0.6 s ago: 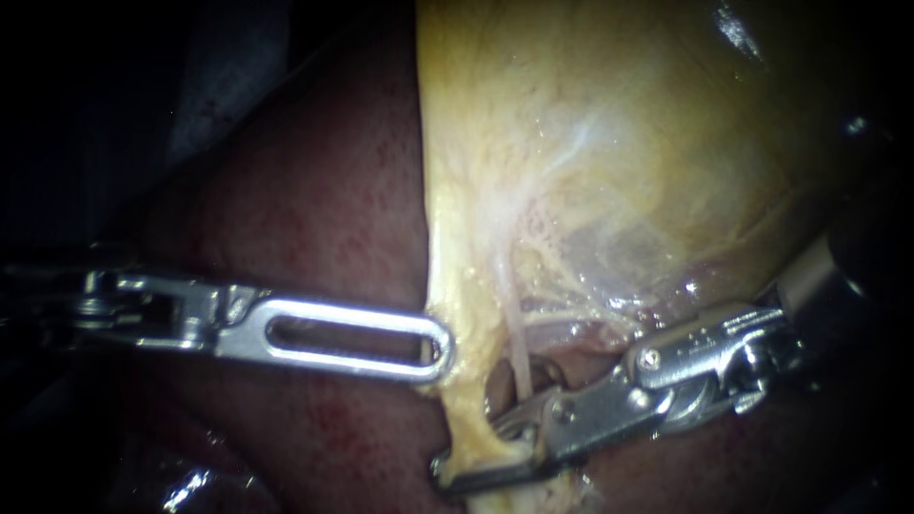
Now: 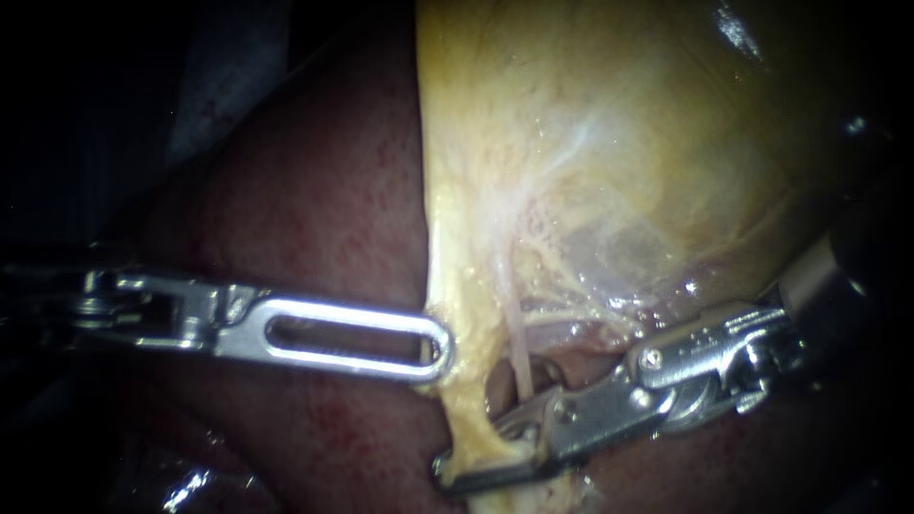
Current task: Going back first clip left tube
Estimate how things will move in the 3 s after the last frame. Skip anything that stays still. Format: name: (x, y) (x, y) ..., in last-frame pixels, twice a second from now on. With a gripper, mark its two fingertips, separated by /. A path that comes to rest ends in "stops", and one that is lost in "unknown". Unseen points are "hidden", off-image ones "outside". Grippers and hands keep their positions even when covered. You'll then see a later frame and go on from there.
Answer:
white surgical clip: (488, 458) (496, 433) (492, 453) (490, 456) (490, 456) (494, 457) (500, 460)
yellowish tissue duct: (468, 400) (473, 391) (469, 399) (468, 400) (472, 399) (487, 397) (501, 397)
left gripper: (454, 350)/(450, 344) (454, 350)/(450, 344) (454, 350)/(450, 344) (454, 350)/(450, 344) (458, 346)/(453, 342) (476, 338)/(472, 337) (497, 334)/(491, 334)
right gripper: (440, 484)/(438, 463) (466, 495)/(476, 401) (482, 493)/(483, 403) (551, 453)/(533, 363) (630, 386)/(604, 287) (645, 368)/(619, 264) (644, 368)/(617, 266)

